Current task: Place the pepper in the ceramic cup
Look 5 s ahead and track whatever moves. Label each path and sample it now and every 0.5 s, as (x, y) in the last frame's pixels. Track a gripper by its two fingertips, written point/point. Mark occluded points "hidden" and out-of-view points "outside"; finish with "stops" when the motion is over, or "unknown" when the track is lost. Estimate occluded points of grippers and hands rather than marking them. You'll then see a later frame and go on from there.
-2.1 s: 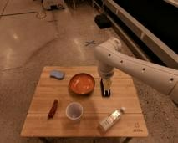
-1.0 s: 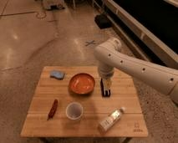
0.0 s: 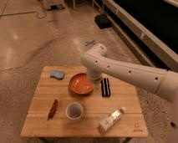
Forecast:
robot's right gripper: (96, 94)/(89, 81) (82, 99)/(74, 87) (69, 102)/(59, 92) (64, 106)/(54, 95) (62, 109)/(53, 98) (60, 109)/(51, 98) (58, 110)/(49, 100) (55, 106)/(49, 100) (53, 104)/(49, 100) (51, 101)/(48, 98) (54, 109)/(44, 99)

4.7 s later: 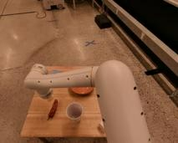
dark red chili pepper: (53, 109) (56, 112) (60, 113) (62, 113) (62, 113) (62, 113) (61, 113) (60, 111) (62, 105) (65, 97) (67, 99)
robot's right gripper: (52, 103)/(46, 97) (56, 111)/(44, 101) (58, 111)/(45, 100) (59, 110)/(46, 100) (64, 111)/(51, 101) (67, 115)/(54, 103) (63, 114)/(56, 108) (59, 112)/(58, 111) (60, 104)/(59, 103) (65, 97)/(64, 96) (70, 98)/(67, 95)

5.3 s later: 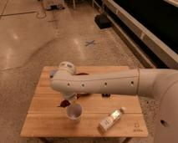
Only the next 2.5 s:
dark red chili pepper: (69, 101) (70, 102) (71, 104) (70, 107) (62, 108) (55, 107)
robot's right gripper: (71, 102)/(67, 96) (74, 108)/(67, 97) (78, 109)/(70, 98) (78, 110)/(69, 97) (69, 101)/(67, 98) (69, 100)/(65, 96)

